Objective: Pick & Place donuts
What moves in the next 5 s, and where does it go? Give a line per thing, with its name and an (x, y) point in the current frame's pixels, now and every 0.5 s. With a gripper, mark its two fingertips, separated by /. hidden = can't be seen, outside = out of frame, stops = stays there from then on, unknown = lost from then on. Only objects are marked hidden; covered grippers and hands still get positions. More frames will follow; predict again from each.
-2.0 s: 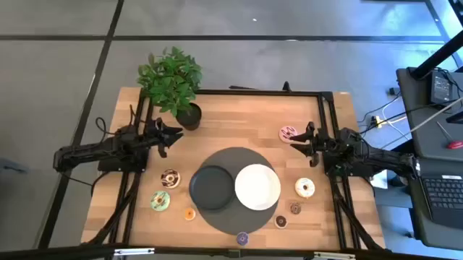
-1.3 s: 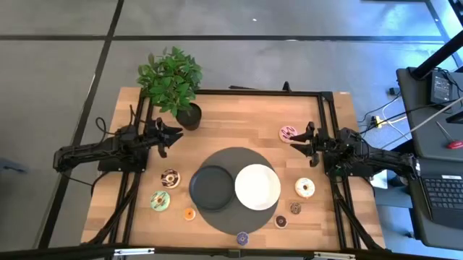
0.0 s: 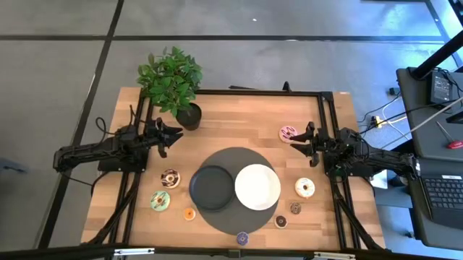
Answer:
pink donut with dark drizzle: (288, 134) (288, 134) (288, 134) (288, 134) (288, 134) (288, 134) (288, 134) (288, 134) (284, 135) (273, 146) (259, 172)
robot's right gripper: (290, 144)/(290, 139) (290, 144)/(290, 139) (290, 144)/(289, 139) (290, 141)/(290, 136) (291, 132)/(293, 124) (284, 140)/(291, 134) (282, 141)/(289, 134) (283, 140)/(289, 136) (281, 136)/(283, 134) (263, 158)/(265, 155) (259, 183)/(259, 180)

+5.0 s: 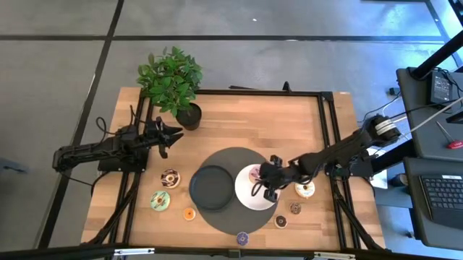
white sprinkled donut: (305, 188) (305, 188) (305, 188) (305, 188) (305, 188) (305, 188) (305, 188) (305, 187) (300, 188) (275, 192) (262, 194)
robot's right gripper: (258, 183)/(259, 180) (257, 185)/(257, 182) (257, 186)/(258, 180) (258, 184)/(259, 176) (282, 186)/(287, 180) (303, 188)/(310, 184) (307, 187)/(314, 184) (310, 187)/(315, 185) (309, 186)/(309, 186) (273, 189)/(273, 188) (262, 192)/(263, 192)

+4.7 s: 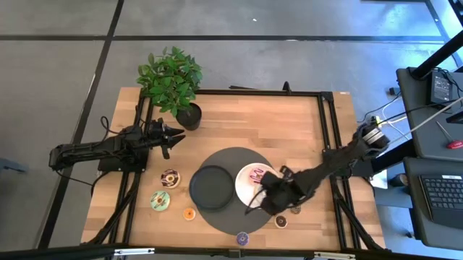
robot's left gripper: (185, 131)/(186, 136) (185, 131)/(186, 136) (185, 131)/(186, 136) (185, 131)/(186, 135) (185, 130)/(186, 135) (185, 143)/(184, 148) (188, 159)/(188, 161) (194, 173)/(194, 173) (195, 172)/(194, 175) (194, 173)/(191, 182) (197, 179)/(194, 188)
robot's right gripper: (266, 189)/(266, 189) (263, 192)/(263, 192) (262, 193)/(262, 192) (261, 194)/(264, 190) (268, 192)/(271, 187) (277, 186)/(280, 180) (281, 177)/(283, 172) (282, 173)/(284, 168) (287, 164)/(290, 160) (288, 161)/(292, 156) (284, 164)/(286, 159)

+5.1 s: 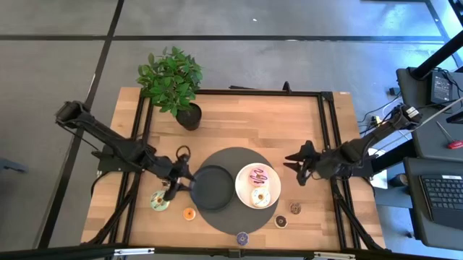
small orange donut: (189, 214) (189, 214) (189, 214) (189, 214) (189, 213) (191, 211) (199, 200) (207, 191) (209, 184) stops
robot's left gripper: (197, 184)/(194, 192) (193, 205)/(190, 211) (189, 209)/(187, 214) (189, 209)/(188, 213) (188, 209)/(188, 212) (187, 212)/(187, 212) (190, 208)/(190, 208) (206, 186)/(206, 186) (208, 178)/(208, 178) stops

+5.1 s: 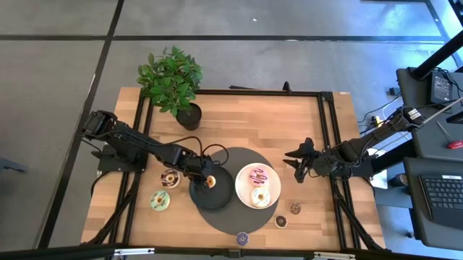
robot's left gripper: (207, 180)/(207, 180) (207, 179)/(207, 181) (203, 175)/(204, 177) (175, 167)/(177, 170) (164, 167)/(169, 174) (163, 170)/(170, 177) (166, 171)/(172, 179) (167, 170)/(173, 177) (163, 172)/(170, 179) stops

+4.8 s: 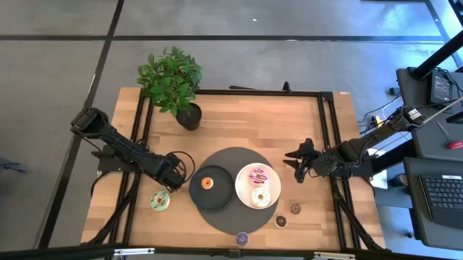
chocolate donut with white drizzle: hidden (171, 179) (186, 179) (210, 178) (233, 181) (247, 186) stops
robot's left gripper: (163, 172)/(169, 178) (166, 173)/(167, 177) (172, 171)/(173, 174) (207, 169)/(208, 172) (243, 176)/(243, 179) (250, 179)/(249, 182) (247, 182)/(247, 184) (247, 181)/(247, 184) (248, 178)/(248, 185) stops
robot's right gripper: (283, 160)/(285, 156) (283, 160)/(285, 155) (283, 160)/(285, 155) (283, 160)/(285, 155) (283, 160)/(285, 155) (283, 160)/(285, 155) (283, 160)/(285, 155) (283, 160)/(285, 155) (283, 160)/(285, 155) (283, 160)/(285, 155) (276, 170)/(276, 164)

